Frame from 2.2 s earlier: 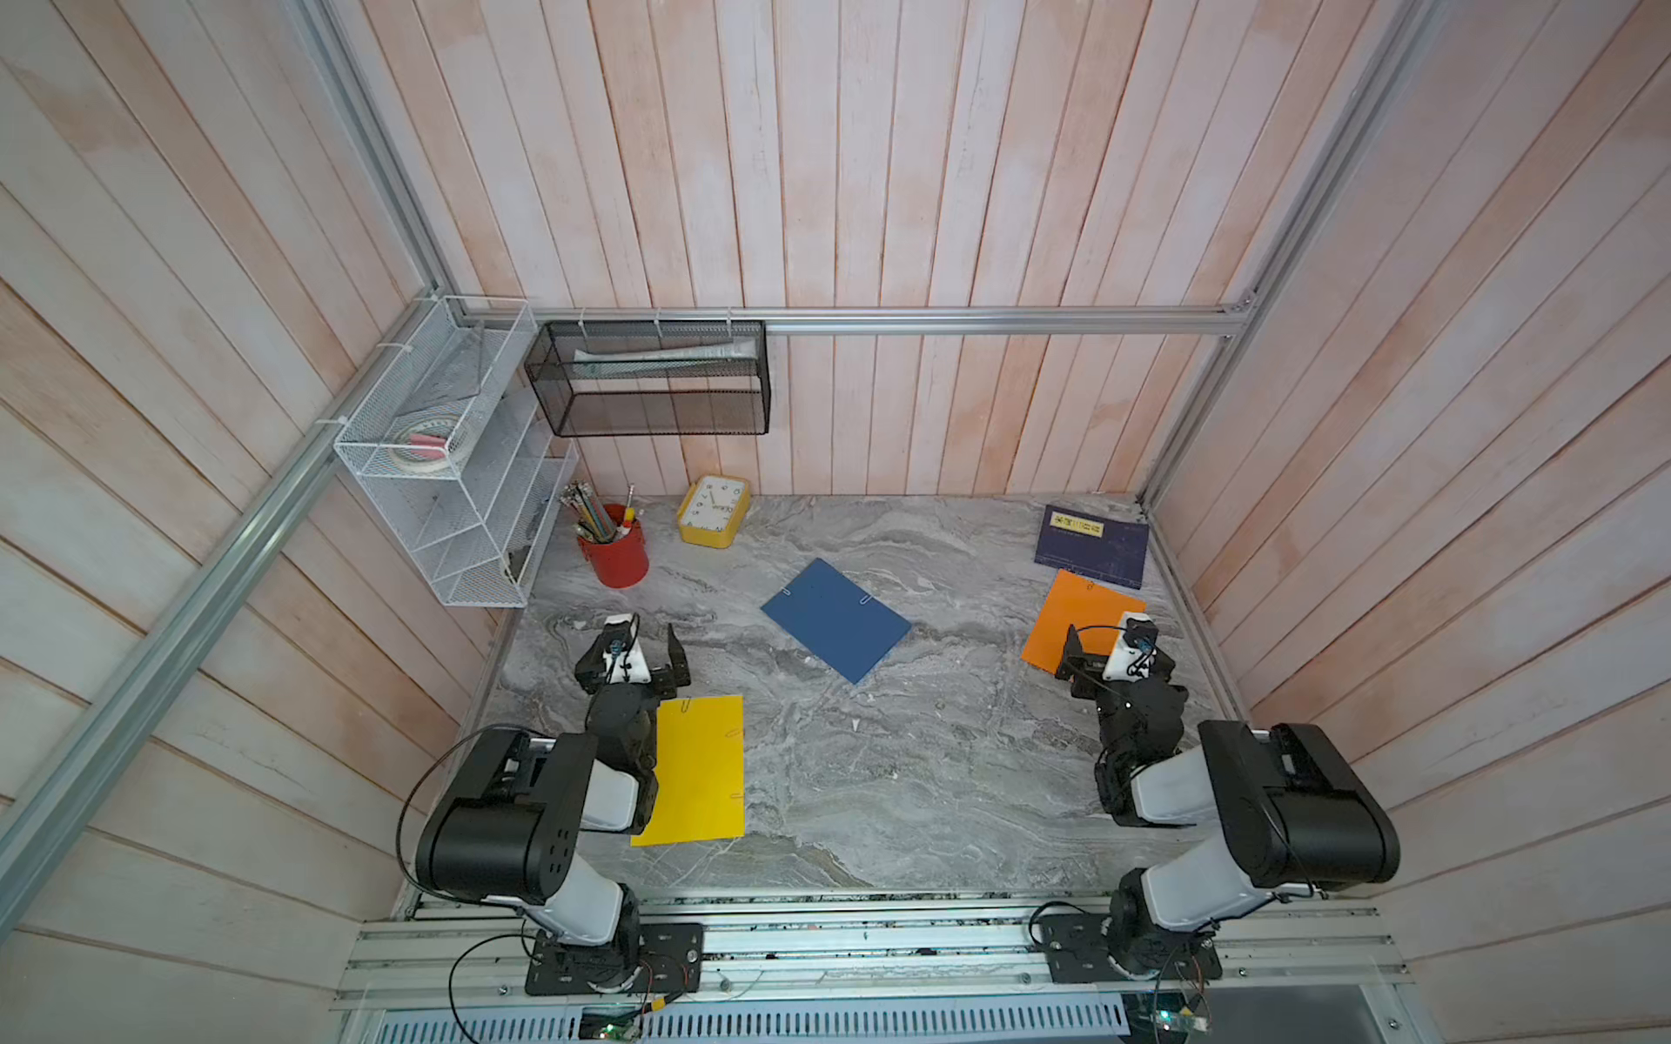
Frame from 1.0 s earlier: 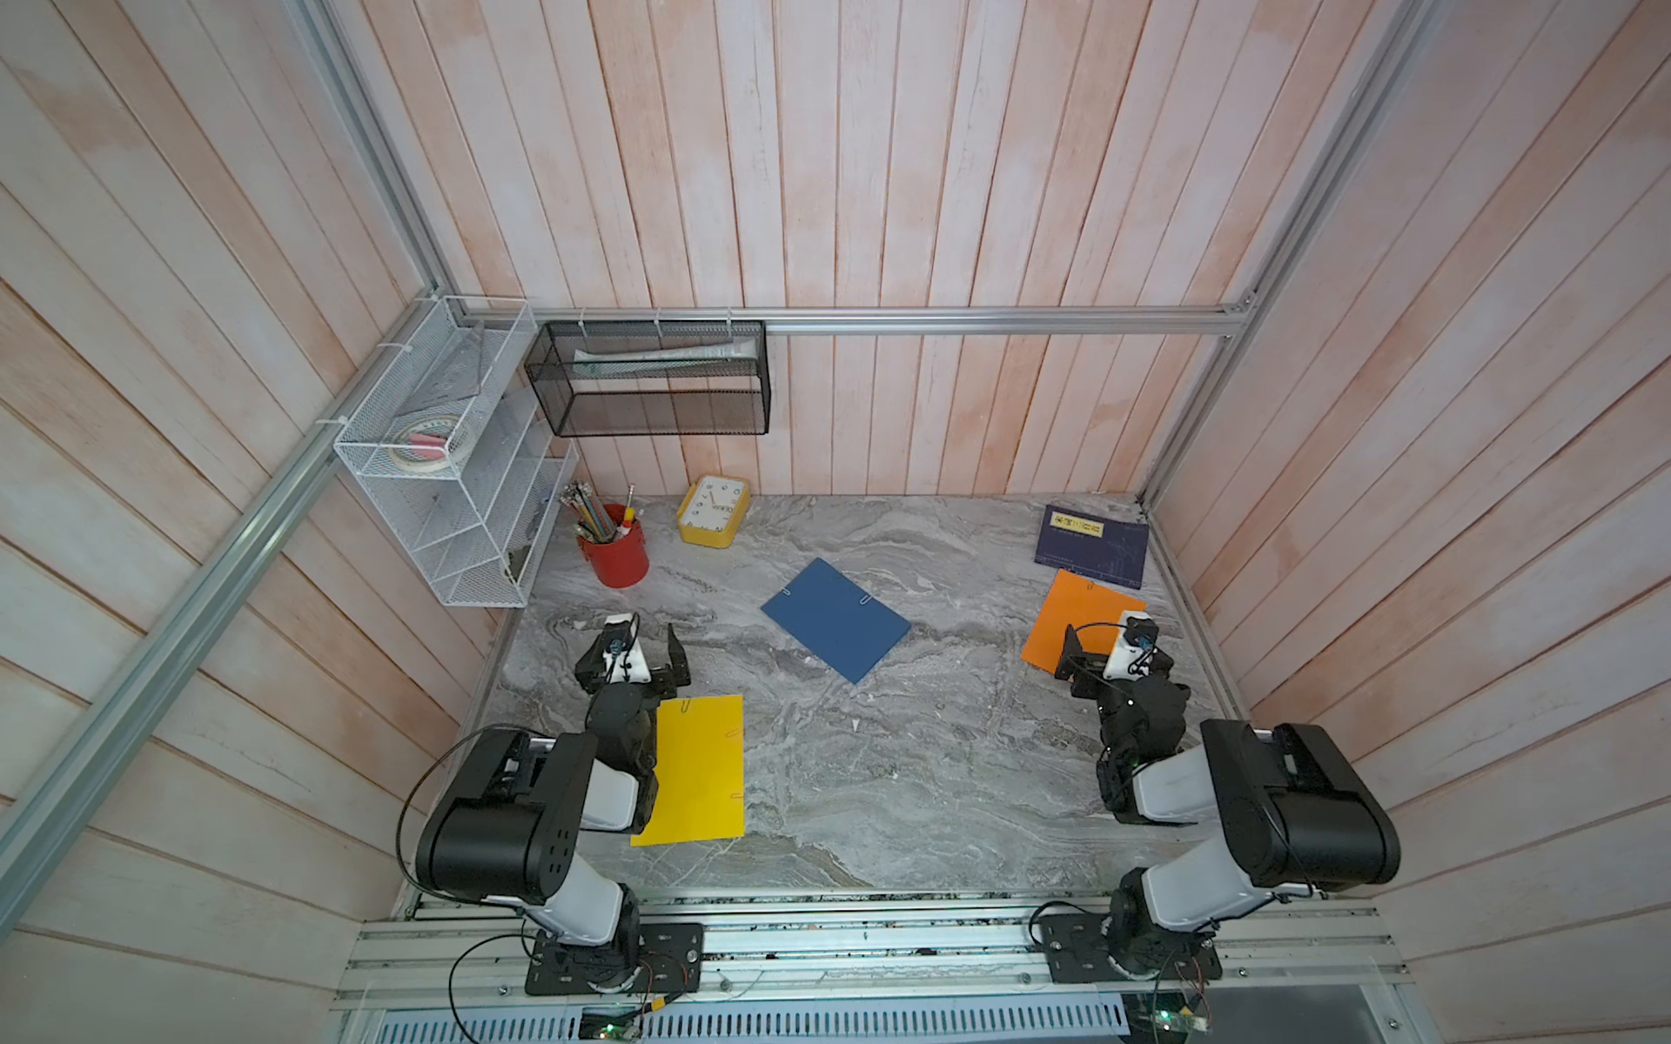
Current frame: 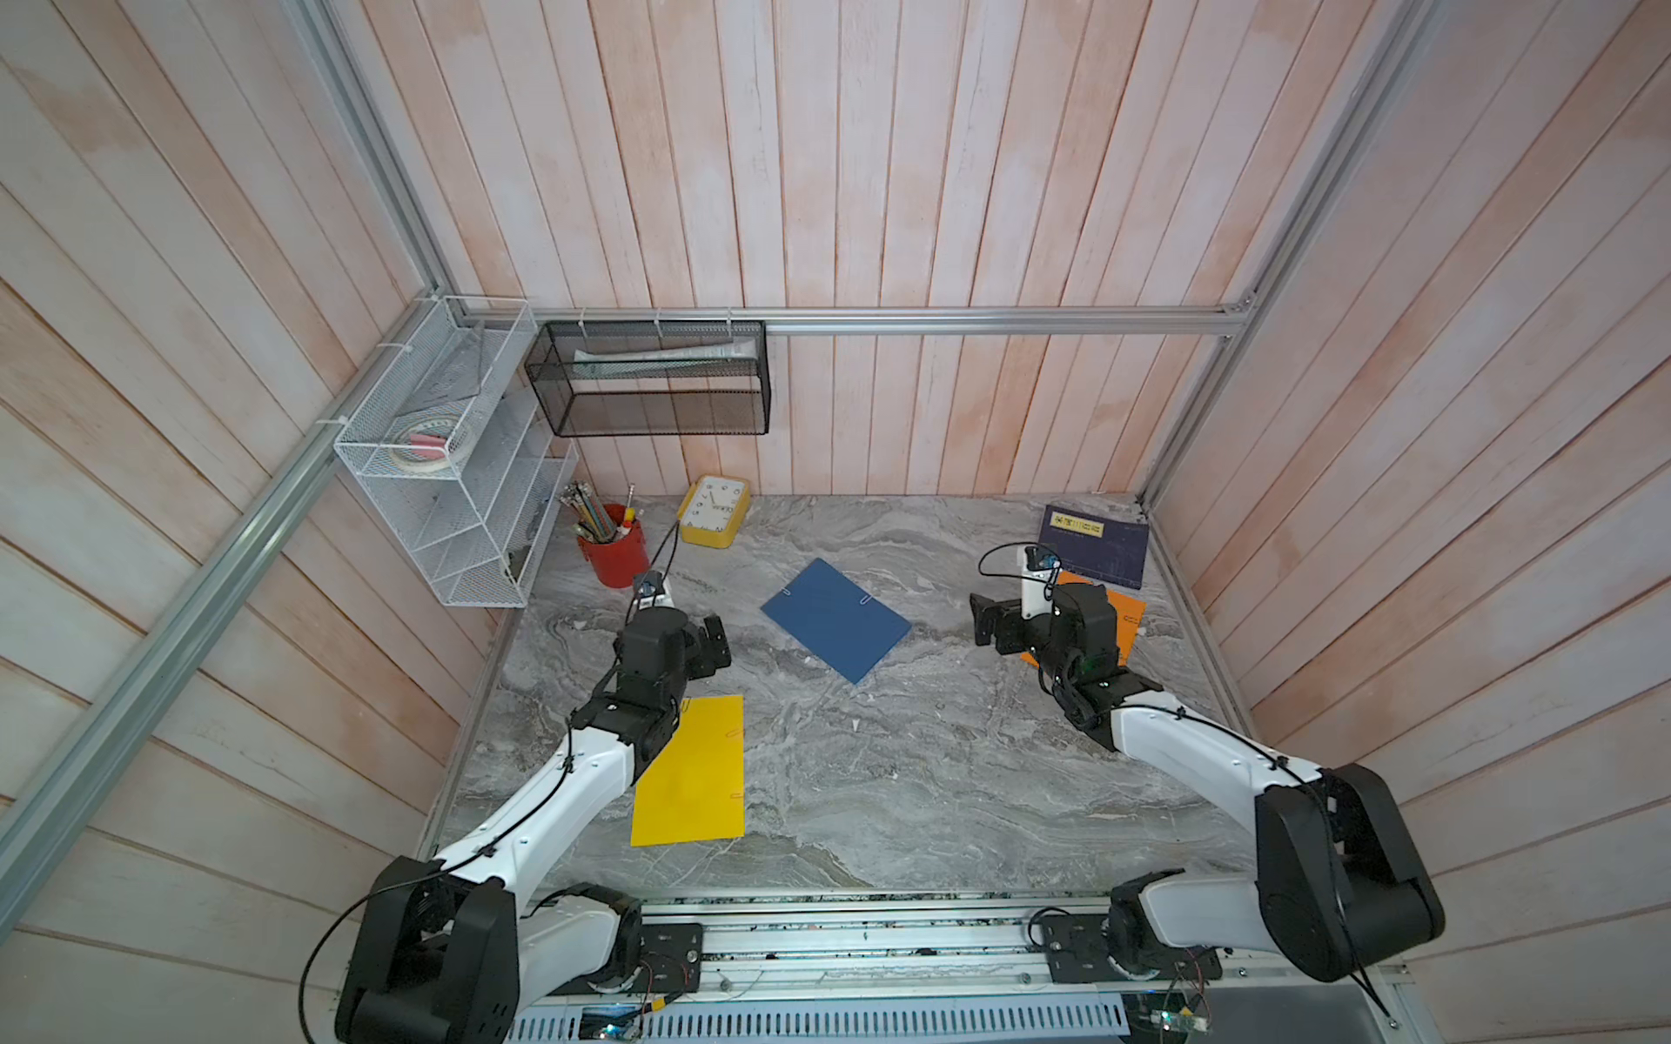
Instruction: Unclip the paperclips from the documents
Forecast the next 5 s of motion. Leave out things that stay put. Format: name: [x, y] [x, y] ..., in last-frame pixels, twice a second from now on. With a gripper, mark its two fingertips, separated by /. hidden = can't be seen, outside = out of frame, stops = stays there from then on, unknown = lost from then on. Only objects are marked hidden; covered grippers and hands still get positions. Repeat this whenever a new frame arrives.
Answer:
yellow paper document: [692, 770] [692, 770] [701, 766] [722, 763] [809, 767] [839, 762] [841, 762] [852, 762] [875, 762] stops
small paperclip: [684, 705] hidden hidden hidden hidden hidden [846, 697] stops
robot's left gripper: [652, 633]/[714, 620] [679, 735]/[730, 718] [702, 755]/[747, 740] [734, 752]/[777, 740] [820, 756]/[860, 747] [850, 739]/[896, 733] [777, 748]/[824, 740] [796, 769]/[843, 762] [815, 784]/[863, 779] [806, 737]/[845, 728] [809, 732]/[837, 724]
robot's right gripper: [974, 596]/[1033, 588] [955, 625]/[1010, 616] [955, 632]/[1009, 623] [956, 641]/[1010, 632] [956, 649]/[1009, 642] [948, 664]/[1000, 659] [919, 708]/[965, 702] [916, 723]/[960, 719] [915, 730]/[960, 727] [905, 735]/[941, 734] [908, 743]/[940, 744]

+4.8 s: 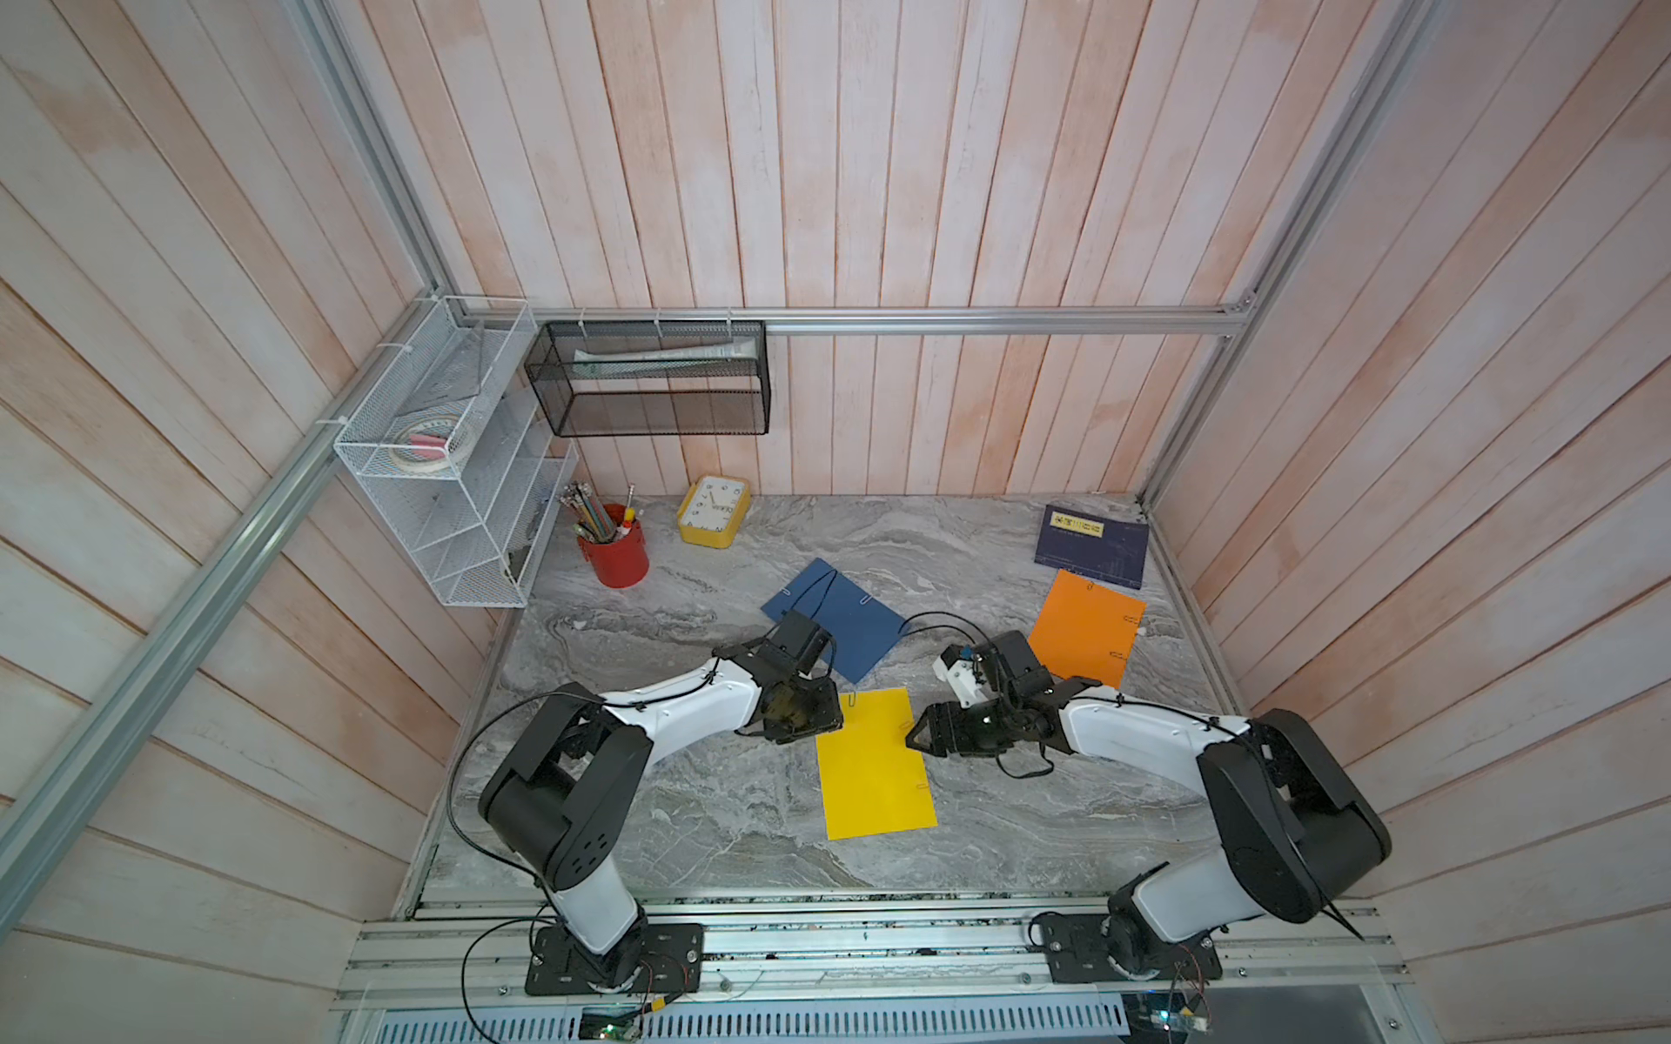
yellow paper document: [875, 762] [875, 762] [877, 765] [880, 765] [877, 761] [875, 756] [871, 753] [870, 753] [872, 754] [885, 754] [898, 726]
small paperclip: [854, 699] [854, 699] [859, 699] [862, 699] [861, 698] [860, 693] [859, 690] [859, 689] [859, 689] [862, 684] [888, 652]
robot's left gripper: [810, 728]/[841, 720] [814, 732]/[837, 726] [819, 732]/[840, 727] [821, 732]/[840, 728] [823, 731]/[842, 728] [827, 731]/[846, 727] [829, 731]/[848, 728] [830, 731]/[848, 728] [831, 731]/[849, 728] [830, 727]/[849, 723] [825, 695]/[851, 689]
robot's right gripper: [908, 741]/[941, 743] [909, 744]/[938, 746] [903, 748]/[930, 750] [898, 747]/[925, 749] [892, 747]/[920, 749] [877, 744]/[909, 746] [864, 743]/[897, 745] [859, 744]/[887, 745] [865, 746]/[885, 747] [875, 740]/[888, 741] [898, 714]/[907, 716]

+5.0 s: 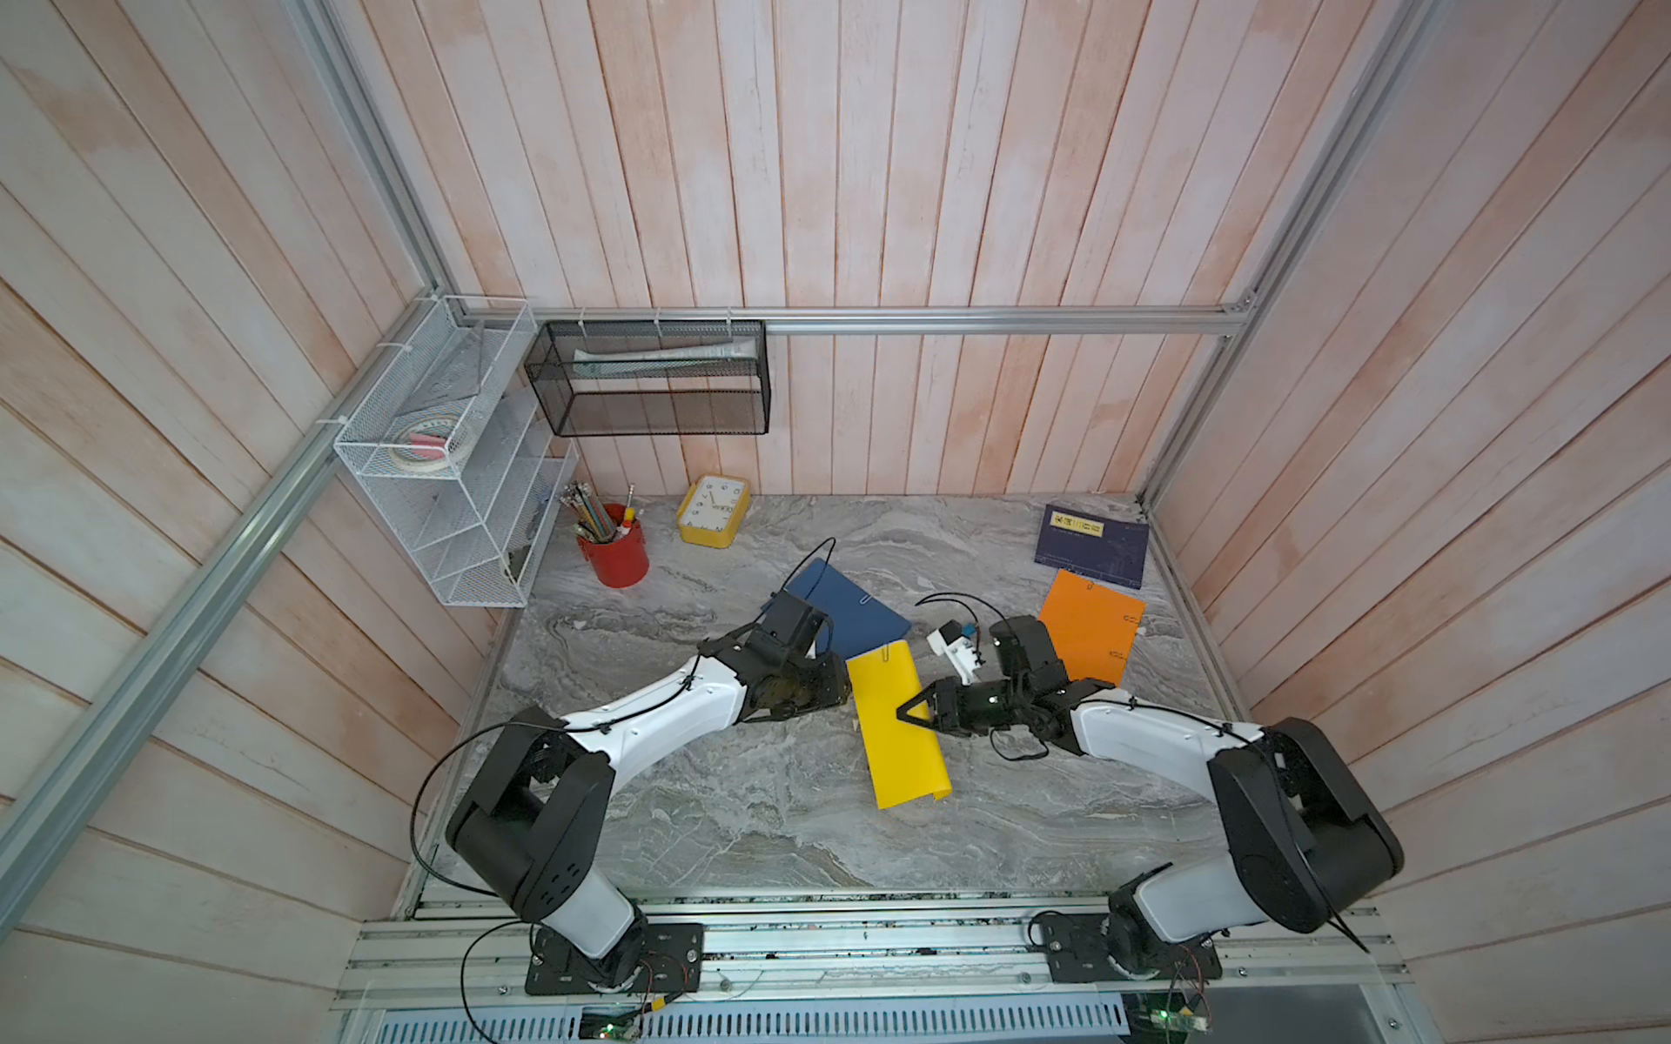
yellow paper document: [898, 726] [914, 728] [913, 721] [909, 726] [901, 731] [903, 728] [896, 728] [880, 732] [878, 741] [867, 750] [851, 760]
small paperclip: [888, 652] [903, 650] [902, 643] [898, 647] [888, 652] [888, 647] [891, 651] [884, 656] [894, 674] [891, 689] [880, 702]
robot's left gripper: [825, 695]/[851, 689] [858, 668]/[886, 661] [871, 676]/[895, 670] [886, 684]/[901, 679] [888, 684]/[901, 680] [890, 681]/[896, 679] [891, 682]/[892, 682] [886, 686]/[886, 686] [887, 706]/[888, 706] [878, 730]/[879, 731] [862, 734]/[862, 734]
robot's right gripper: [898, 714]/[907, 716] [916, 714]/[921, 717] [914, 707]/[918, 710] [912, 710]/[916, 713] [902, 717]/[905, 720] [902, 713]/[905, 716] [901, 721]/[908, 726] [928, 688]/[950, 684] [932, 674]/[953, 660] [902, 668]/[911, 646] [883, 696]/[885, 676]

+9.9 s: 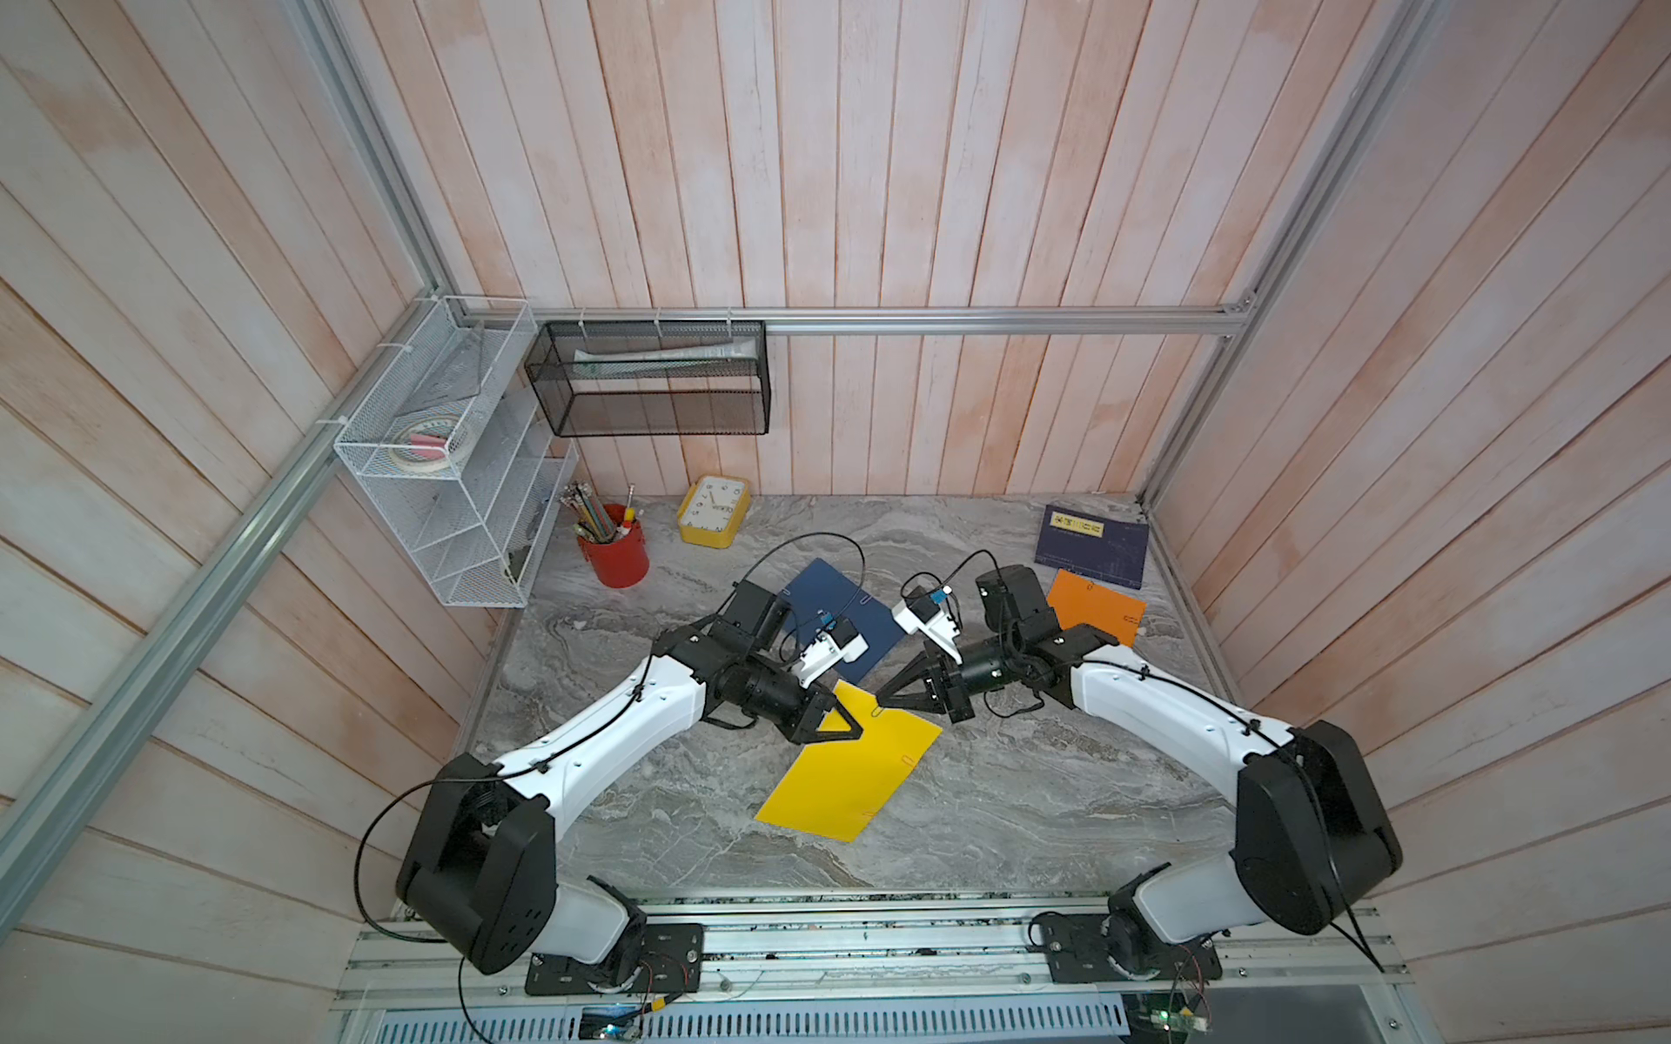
yellow paper document: [851, 762] [851, 762] [853, 762] [853, 762] [848, 764] [843, 766] [841, 767] [841, 767] [843, 765] [846, 741] [864, 726]
small paperclip: [880, 705] [880, 705] [881, 703] [892, 704] [937, 711] [983, 718] [1015, 731] [1026, 753] stops
robot's left gripper: [858, 734]/[858, 735] [860, 736]/[860, 736] [861, 735]/[861, 736] [858, 739]/[859, 740] [853, 746]/[853, 746] [855, 740]/[855, 740] [856, 738]/[856, 738] [856, 737]/[856, 737] [856, 733]/[857, 733] [859, 715]/[860, 716] [869, 698]/[869, 698]
robot's right gripper: [879, 699]/[879, 699] [881, 700]/[881, 699] [883, 700]/[882, 699] [887, 695]/[887, 694] [895, 687]/[895, 686] [972, 693]/[973, 693] [1020, 734]/[1021, 734] [1033, 754]/[1040, 761] [1035, 744]/[1052, 758] [973, 702]/[993, 708] [948, 700]/[961, 680]

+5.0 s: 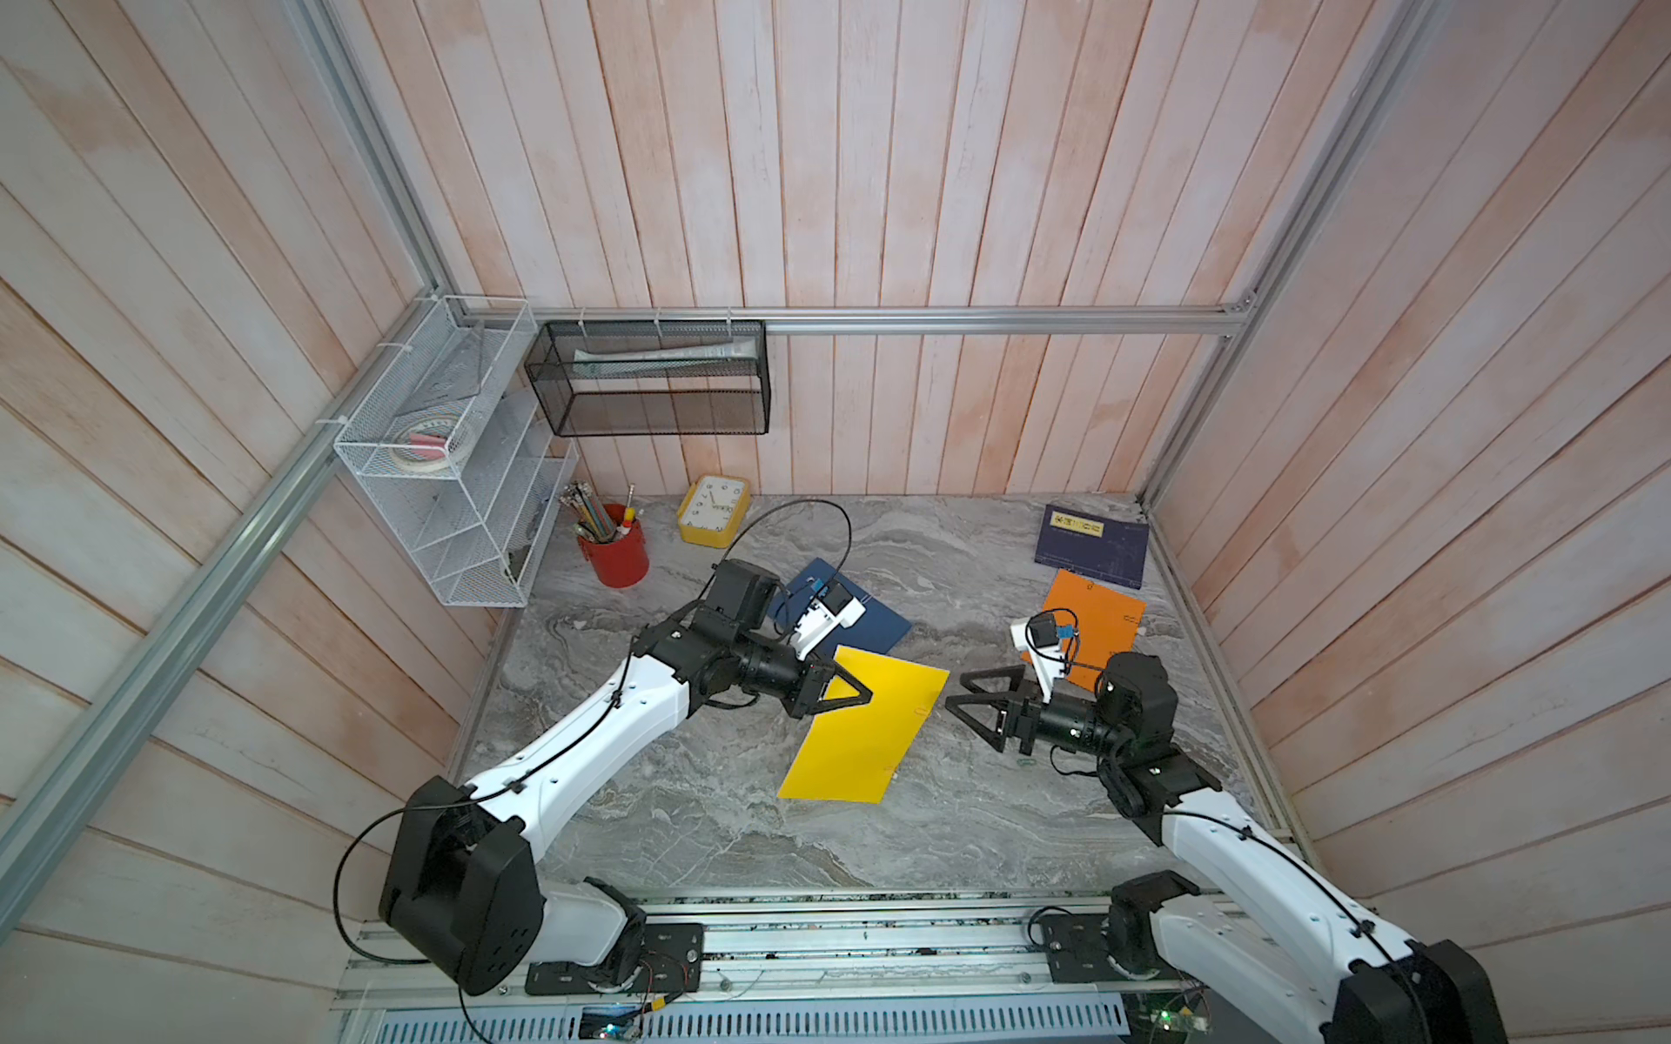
yellow paper document: [864, 726] [869, 723] [873, 721] [875, 726] [875, 711] [875, 697] [875, 695] [876, 702] [877, 704] [877, 713] [893, 676]
robot's right gripper: [948, 700]/[961, 680] [929, 695]/[932, 672] [927, 689]/[927, 680] [926, 684]/[926, 683] [924, 674]/[923, 673] [929, 681]/[927, 666] [929, 687]/[928, 667] [928, 689]/[927, 683] stops

